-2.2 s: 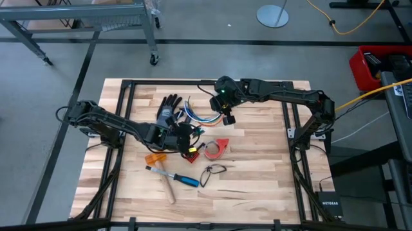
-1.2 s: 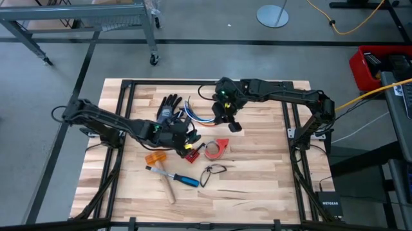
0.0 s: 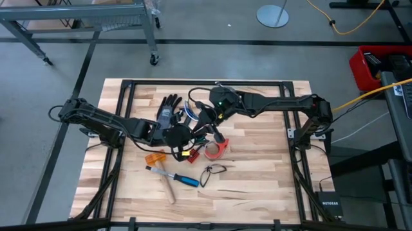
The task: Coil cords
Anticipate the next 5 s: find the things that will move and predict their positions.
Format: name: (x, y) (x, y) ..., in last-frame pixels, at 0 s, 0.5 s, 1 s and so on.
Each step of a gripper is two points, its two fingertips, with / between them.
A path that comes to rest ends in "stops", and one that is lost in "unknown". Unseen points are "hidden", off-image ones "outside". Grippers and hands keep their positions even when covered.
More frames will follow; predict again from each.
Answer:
robot's right gripper: (193, 135)/(192, 133) (191, 137)/(190, 135) (189, 136)/(188, 133) (187, 132)/(186, 130) (187, 133)/(185, 127) (190, 138)/(186, 130) (187, 140)/(184, 132) (187, 139)/(184, 131) (186, 137)/(185, 134) (185, 135)/(185, 135) (189, 131)/(189, 131)

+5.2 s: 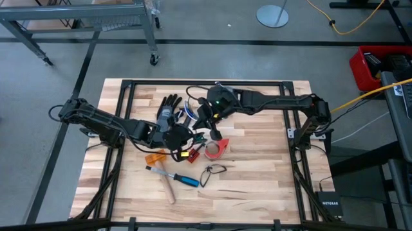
black spool of green cord: (200, 137) (198, 135) (197, 130) (196, 125) (195, 119) (199, 120) (204, 122) (209, 124) (214, 131) (220, 131) (226, 130)
robot's left gripper: (194, 135)/(194, 135) (193, 132)/(193, 132) (193, 129)/(193, 129) (195, 120)/(195, 120) (191, 112)/(191, 112) (190, 112)/(190, 112) (193, 115)/(193, 115) (206, 115)/(206, 115) (212, 121)/(212, 121) (221, 122)/(221, 122) (224, 122)/(224, 122)
robot's right gripper: (193, 129)/(193, 129) (203, 123)/(203, 123) (209, 119)/(209, 119) (210, 119)/(210, 119) (205, 115)/(205, 115) (203, 119)/(203, 119) (215, 120)/(215, 120) (225, 124)/(225, 124) (234, 133)/(234, 133) stops

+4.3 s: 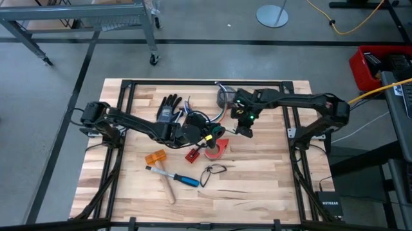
black spool of green cord: (218, 132) (224, 130) (226, 131) (227, 132) (223, 131) (225, 133) (227, 130) (228, 131) (229, 135) (228, 139) (226, 146)
robot's left gripper: (215, 122)/(215, 122) (223, 123)/(223, 123) (226, 122)/(226, 122) (227, 122)/(227, 122) (224, 121)/(224, 121) (225, 123)/(225, 123) (227, 121)/(227, 121) (229, 121)/(229, 121) (230, 129)/(230, 129) (230, 131)/(230, 131) (230, 137)/(230, 137)
robot's right gripper: (239, 134)/(239, 134) (238, 137)/(238, 137) (231, 127)/(231, 127) (230, 134)/(230, 134) (230, 136)/(230, 136) (229, 132)/(229, 132) (230, 135)/(230, 135) (228, 133)/(228, 133) (226, 130)/(226, 130) (226, 133)/(225, 129) (231, 138)/(232, 134)

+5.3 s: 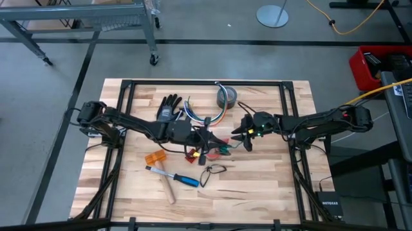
black spool of green cord: (223, 150) (220, 148) (217, 147) (214, 145) (213, 145) (213, 145) (213, 145) (214, 143) (214, 143) (215, 141) (210, 119)
robot's left gripper: (227, 144)/(227, 144) (216, 148)/(216, 148) (215, 145)/(215, 145) (218, 138)/(218, 138) (218, 139)/(218, 139) (217, 140)/(217, 140) (218, 139)/(218, 139) (220, 138)/(220, 138) (220, 138)/(220, 138) (218, 127)/(219, 130) (207, 113)/(209, 118)
robot's right gripper: (231, 138)/(232, 133) (231, 134)/(232, 129) (227, 136)/(225, 131) (224, 140)/(222, 134) (220, 140)/(217, 134) (220, 140)/(218, 134) (220, 140)/(218, 134) (220, 139)/(217, 134) (219, 138)/(219, 138) (219, 136)/(219, 136) (216, 122)/(216, 122)

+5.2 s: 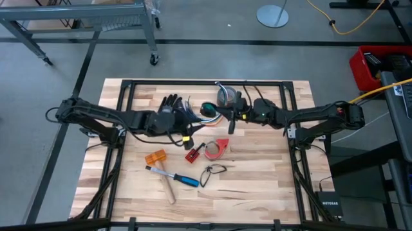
black spool of green cord: (209, 110) (207, 104) (207, 102) (213, 96) (214, 96) (215, 101) (233, 98) (227, 99) (221, 101) (214, 103) (214, 106)
robot's left gripper: (204, 119)/(205, 124) (206, 125)/(207, 128) (213, 120)/(214, 124) (214, 107)/(216, 109) (214, 105)/(216, 107) (209, 103)/(213, 108) (186, 105)/(189, 109) (183, 113)/(187, 117) (200, 114)/(202, 119) (206, 112)/(208, 117) (212, 111)/(215, 116)
robot's right gripper: (215, 109)/(215, 109) (213, 102)/(213, 102) (214, 100)/(214, 100) (220, 92)/(220, 92) (219, 95)/(219, 95) (221, 99)/(221, 98) (239, 96)/(239, 96) (244, 101)/(244, 101) (228, 101)/(228, 101) (219, 101)/(219, 100) (218, 105)/(218, 105)

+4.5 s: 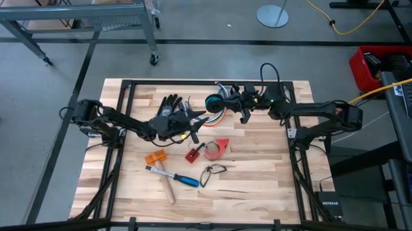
black spool of green cord: (214, 103) (214, 106) (214, 106) (214, 105) (214, 103) (214, 103) (215, 108) (220, 116) (222, 122) stops
robot's left gripper: (206, 112)/(208, 117) (212, 111)/(215, 116) (214, 114)/(217, 120) (215, 114)/(217, 120) (216, 113)/(218, 118) (218, 111)/(220, 116) (220, 115)/(220, 116) (218, 124)/(218, 124) (213, 126)/(213, 126) stops
robot's right gripper: (219, 101)/(219, 100) (218, 105)/(218, 105) (218, 105)/(218, 105) (218, 103)/(218, 103) (218, 102)/(218, 101) (218, 101)/(218, 101) (218, 105)/(218, 105) (223, 112)/(223, 112) (225, 119)/(225, 119) stops

